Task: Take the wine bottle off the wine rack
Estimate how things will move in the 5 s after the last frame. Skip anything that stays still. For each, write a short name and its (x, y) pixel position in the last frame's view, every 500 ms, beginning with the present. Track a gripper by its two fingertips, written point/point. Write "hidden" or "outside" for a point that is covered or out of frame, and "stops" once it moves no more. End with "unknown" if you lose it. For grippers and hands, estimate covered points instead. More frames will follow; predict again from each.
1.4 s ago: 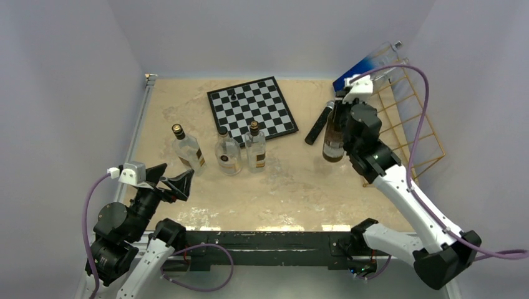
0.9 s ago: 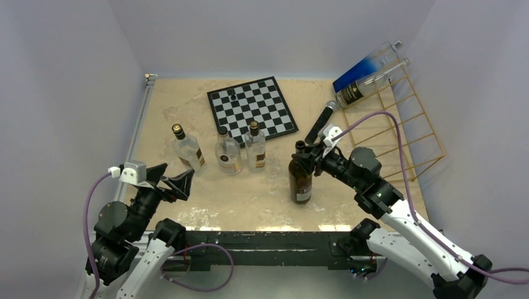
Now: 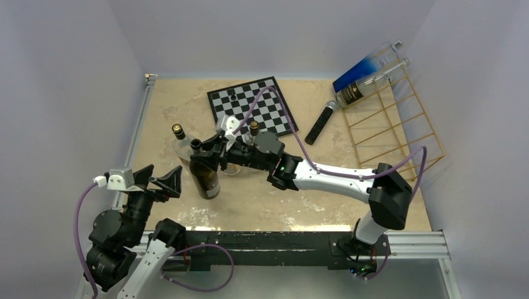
dark wine bottle: (204, 172) (200, 175) (196, 177) stops
robot's left gripper: (153, 164)/(178, 164) (149, 164)/(175, 163) (150, 164)/(176, 163) (169, 162)/(193, 169) (183, 146)/(207, 157) (177, 149)/(202, 157) stops
robot's right gripper: (191, 155)/(194, 148) (177, 162)/(180, 155) (171, 160)/(177, 146) (193, 133)/(205, 119) (300, 67)/(318, 70) (368, 52)/(381, 60) (384, 57)/(395, 66) (391, 56)/(399, 66) (388, 65)/(395, 75) stops

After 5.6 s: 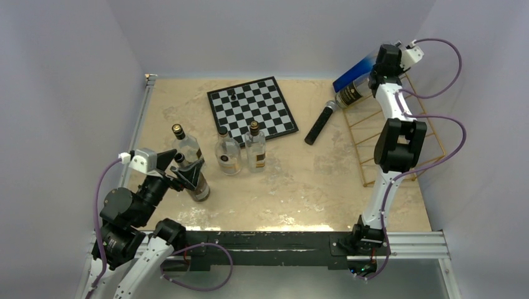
clear wine bottle with dark label: (365, 86) (362, 84) (361, 80) (362, 68) (347, 106) (315, 148) (277, 177) (234, 183) (229, 178) (224, 178) (224, 178)
robot's right gripper: (386, 64)/(391, 71) (381, 61)/(387, 67) (379, 53)/(386, 58) (376, 33)/(385, 37) (357, 61)/(369, 61) (313, 128)/(321, 123) (264, 161)/(268, 153) (223, 168)/(225, 159) (211, 169)/(213, 160) (206, 159)/(210, 144) (217, 127)/(228, 112)

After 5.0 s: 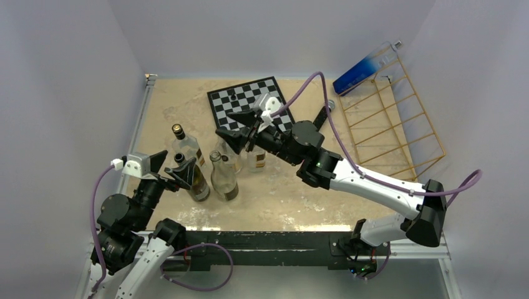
robot's right gripper: (216, 130)/(226, 116) (290, 47)/(311, 47) (352, 24)/(375, 33) (375, 37)/(393, 49) (374, 46)/(392, 60) (388, 37)/(403, 50) (390, 38)/(401, 50) (391, 39)/(400, 49) (392, 40)/(400, 49) (393, 40)/(399, 45) (390, 37)/(396, 42)

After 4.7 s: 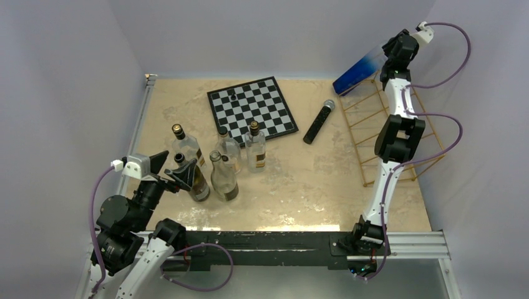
blue square bottle: (364, 69) (362, 68) (360, 66) (361, 60) (360, 53) (340, 77) (319, 128) (298, 169) (276, 178) (255, 175) (256, 172)
robot's right gripper: (393, 39)/(398, 44) (389, 36)/(395, 41) (380, 33)/(387, 36) (376, 28)/(384, 31) (383, 6)/(393, 9) (353, 31)/(363, 32) (327, 95)/(336, 90) (300, 148)/(305, 141) (271, 160)/(274, 151) (248, 158)/(250, 149) (248, 154)/(251, 145)

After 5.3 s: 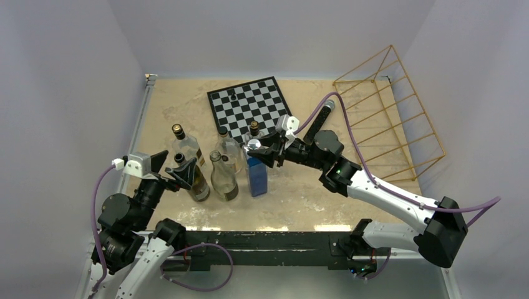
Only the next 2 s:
robot's left gripper: (168, 150)/(194, 156) (167, 150)/(193, 156) (166, 150)/(193, 156) (149, 154)/(174, 169) (170, 175)/(190, 189)
robot's right gripper: (248, 151)/(252, 142) (248, 151)/(253, 140) (252, 148)/(265, 122) (294, 143)/(313, 130) (310, 158)/(332, 151)

